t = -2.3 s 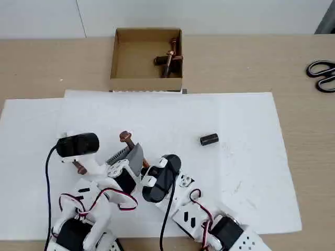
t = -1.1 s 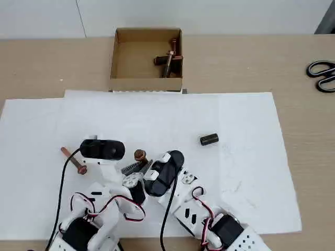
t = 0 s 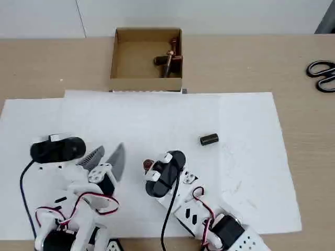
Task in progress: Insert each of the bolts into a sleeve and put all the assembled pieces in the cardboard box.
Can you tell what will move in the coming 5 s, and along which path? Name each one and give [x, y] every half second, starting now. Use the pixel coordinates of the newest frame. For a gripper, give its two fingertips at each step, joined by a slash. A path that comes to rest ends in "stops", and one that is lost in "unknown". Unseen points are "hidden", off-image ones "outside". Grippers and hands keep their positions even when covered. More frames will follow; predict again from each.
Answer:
copper bolt: [154, 173] [180, 154] hidden hidden hidden hidden hidden [148, 79] stops
black sleeve: [152, 172] [179, 154] hidden hidden hidden hidden hidden [146, 79] stops
left gripper: [103, 146]/[122, 143] [87, 152]/[95, 151] [84, 152]/[89, 153] stops
right gripper: [149, 176]/[158, 168] [172, 153]/[184, 149] [170, 120]/[182, 116] [151, 78]/[162, 73] [145, 68]/[159, 60] [142, 66]/[160, 55] [147, 64]/[165, 54] [157, 63]/[173, 56] [177, 87]/[193, 82] [191, 108]/[207, 102] [199, 124]/[211, 114]

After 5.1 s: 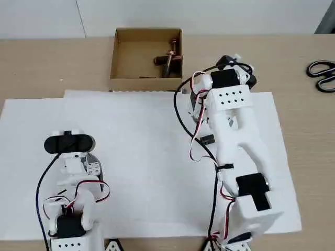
black sleeve: [209, 139] [209, 139] [209, 139] [209, 140] [209, 140] [211, 126] hidden hidden hidden hidden hidden
left gripper: [84, 152]/[89, 153] [84, 152]/[89, 153] [84, 152]/[89, 153] [84, 152]/[89, 153] [84, 152]/[89, 153] [84, 152]/[89, 153] [82, 148]/[87, 148] [71, 146]/[77, 145] [60, 150]/[66, 147] [60, 156]/[69, 148] [60, 168]/[71, 154]
right gripper: [200, 128]/[211, 116] [204, 143]/[213, 128] [207, 147]/[214, 130] [207, 146]/[211, 133] [207, 146]/[210, 134] [208, 131]/[213, 120] [215, 131]/[223, 124] [219, 146]/[230, 142] [218, 154]/[229, 150] [220, 154]/[231, 150] [224, 154]/[234, 150]

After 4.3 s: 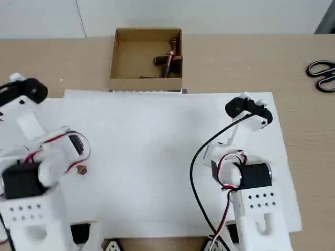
copper bolt: [74, 161] [74, 161] [74, 161] [74, 161] [74, 161] [74, 157] [73, 152] [76, 148] [81, 150] [84, 156] [85, 156]
left gripper: [60, 151]/[68, 145] [60, 163]/[70, 152] [61, 169]/[73, 155] [63, 171]/[77, 157] [65, 173]/[80, 159] [67, 167]/[80, 154] [69, 159]/[78, 148] [72, 154]/[79, 143] [73, 153]/[84, 134] [72, 147]/[86, 116] [73, 137]/[93, 108]

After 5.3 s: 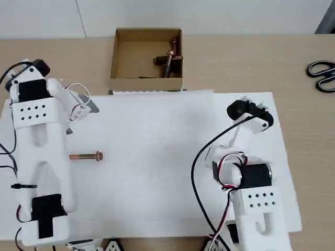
copper bolt: [85, 156] [85, 156] [85, 156] [85, 156] [85, 156] [85, 157] [85, 153] hidden [109, 139] [112, 143] [116, 147]
black sleeve: hidden hidden hidden hidden hidden hidden hidden [220, 145] [219, 146] [201, 153] [167, 166]
left gripper: [72, 132]/[99, 111] [76, 135]/[96, 121] [78, 135]/[91, 131] [73, 129]/[83, 146] [79, 140]/[88, 160] [84, 149]/[90, 165] [88, 149]/[91, 158] [94, 129]/[99, 135] [104, 127]/[111, 130] [107, 136]/[116, 135] [105, 139]/[115, 134]
right gripper: [220, 155]/[231, 151] [220, 155]/[231, 151] [222, 155]/[233, 152] [230, 154]/[241, 151] [230, 154]/[241, 151] [230, 154]/[241, 151] [230, 153]/[241, 150] [221, 149]/[233, 146] [213, 147]/[226, 145] [194, 153]/[207, 150] [161, 166]/[172, 159]

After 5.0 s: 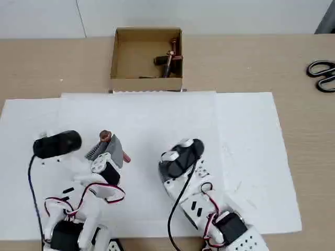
copper bolt: [116, 147] [132, 151] [137, 145] [144, 149] [147, 152] [145, 151] [144, 150] [148, 160] [152, 168] [154, 168] [159, 165]
black sleeve: [167, 166] [152, 167] [153, 171] [153, 174] [153, 176] [153, 176] [153, 176] hidden hidden [153, 168] [157, 164]
left gripper: [105, 139]/[115, 134] [124, 141]/[132, 138] [127, 136]/[137, 132] [135, 140]/[146, 137] [139, 141]/[151, 139] [137, 141]/[149, 139] [135, 140]/[147, 138] [139, 150]/[151, 148] [143, 157]/[156, 156] [142, 153]/[162, 156] [126, 142]/[139, 144]
right gripper: [161, 166]/[172, 159] [147, 172]/[157, 163] [148, 175]/[158, 167] [148, 178]/[158, 169] [149, 179]/[158, 171] [149, 179]/[158, 171] [149, 179]/[158, 171] [149, 177]/[158, 168] [149, 174]/[158, 166] [148, 172]/[159, 164] [151, 166]/[163, 158]

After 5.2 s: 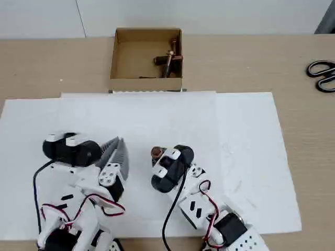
copper bolt: [148, 79] [148, 79] [148, 79] [148, 79] [148, 79] [148, 79] [148, 79] [148, 79] [148, 79] [148, 79] [139, 79]
copper bolt: [161, 163] [194, 145] [199, 143] [202, 142] [203, 142] [205, 131] [206, 111] hidden hidden hidden [145, 70]
black sleeve: [160, 162] [193, 144] [198, 143] [200, 142] [202, 141] [204, 130] [202, 105] [189, 79] [177, 48] [167, 37] [152, 65]
left gripper: [118, 137]/[123, 138] [103, 144]/[108, 144] [105, 148]/[109, 148] [102, 149]/[106, 150] [94, 149]/[99, 149] stops
right gripper: [153, 163]/[165, 155] [185, 141]/[198, 139] [189, 138]/[203, 137] [192, 136]/[206, 136] [193, 136]/[207, 136] [194, 124]/[209, 125] [192, 100]/[208, 101] [181, 77]/[195, 76] [170, 47]/[183, 45] [160, 36]/[174, 34] [157, 21]/[176, 18]

